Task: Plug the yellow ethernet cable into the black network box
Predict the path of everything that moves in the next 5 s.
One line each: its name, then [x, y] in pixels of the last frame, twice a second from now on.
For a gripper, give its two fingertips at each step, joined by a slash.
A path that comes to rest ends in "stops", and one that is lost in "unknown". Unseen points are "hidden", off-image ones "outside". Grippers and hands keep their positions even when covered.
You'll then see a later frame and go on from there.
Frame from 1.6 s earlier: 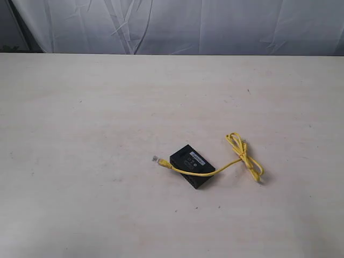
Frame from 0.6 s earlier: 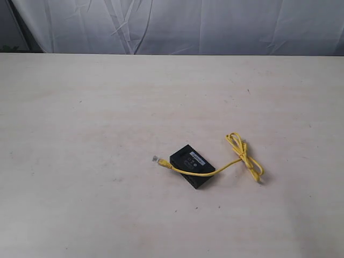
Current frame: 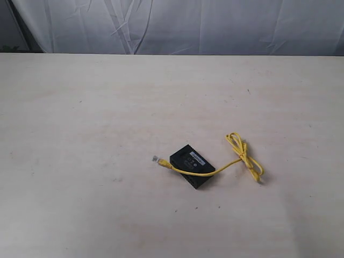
black network box: [192, 167] [192, 167] [192, 167] [192, 167] [192, 167] [189, 163] [184, 156] [179, 149] [177, 147] [174, 146] [165, 140]
robot's left gripper: outside [94, 96]/[94, 97] [159, 128]/[160, 129] [191, 153]/[191, 153] [203, 164]/[203, 165] [200, 155]/[200, 156] [176, 128]/[176, 128] [195, 147]/[195, 148] [193, 148]/[193, 148] [209, 156]/[209, 156] [187, 150]/[187, 150]

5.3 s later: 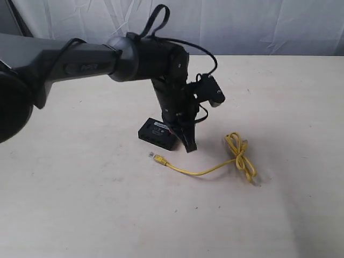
robot's left gripper: [185, 140]/[185, 141] [166, 113]/[166, 113] [155, 127]/[155, 127] [142, 124]/[142, 124] [116, 92]/[116, 92] [129, 96]/[129, 96] [130, 118]/[130, 118] [138, 122]/[138, 122] [133, 122]/[133, 122] [137, 122]/[137, 122] [137, 122]/[137, 122]
robot's right gripper: outside outside outside outside [342, 59]/[342, 59] [237, 94]/[237, 94] [193, 132]/[193, 132] [176, 152]/[189, 138] [153, 159]/[165, 144] [154, 167]/[166, 151] [156, 175]/[167, 160]

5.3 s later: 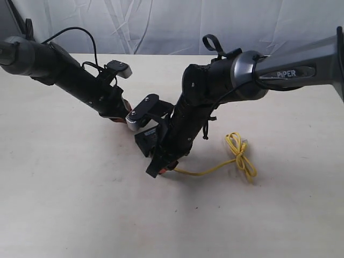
yellow ethernet cable: [224, 162] [224, 162] [233, 161] [240, 161] [241, 162] [241, 162] [240, 162] [239, 162] [237, 161] stops
robot's left gripper: [138, 123]/[138, 123] [142, 127]/[142, 127] [143, 127]/[143, 127] [145, 122]/[146, 122] [153, 126]/[153, 127] [148, 126]/[149, 126] [149, 127]/[149, 127] [152, 129]/[152, 129] stops
robot's right gripper: [155, 172]/[166, 158] [158, 167]/[163, 161] [167, 166]/[170, 162] [180, 154]/[184, 150] [174, 160]/[178, 156] [179, 155]/[183, 152] [177, 155]/[182, 152] [177, 159]/[182, 156] [174, 153]/[178, 150] [171, 156]/[175, 153] [172, 152]/[176, 149]

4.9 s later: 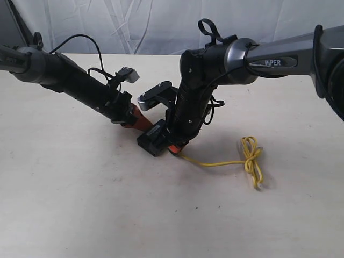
robot's left gripper: [152, 129]/[152, 130] [151, 130]/[151, 130] [153, 130]/[153, 130] [154, 132]/[154, 132] [152, 132]/[152, 132] [152, 132]/[152, 132] [152, 133]/[152, 133] [150, 127]/[150, 128] [148, 111]/[148, 111] [111, 86]/[112, 86] [82, 68]/[82, 68]
robot's right gripper: [172, 152]/[176, 149] [172, 153]/[175, 149] [172, 151]/[175, 148] [173, 154]/[176, 151] [172, 153]/[175, 150] [176, 152]/[179, 149] [169, 158]/[184, 142] [182, 150]/[195, 137] [200, 129]/[200, 129] [252, 99]/[252, 99] [300, 87]/[300, 87]

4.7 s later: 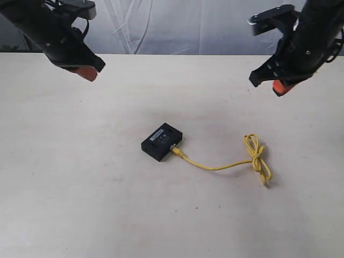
robot's left gripper: [95, 77]/[95, 77] [74, 65]/[74, 65] [48, 62]/[48, 62] [14, 49]/[14, 49] outside outside outside outside outside outside outside
robot's right gripper: [275, 93]/[275, 93] [316, 85]/[316, 85] [334, 80]/[334, 80] outside outside outside stops

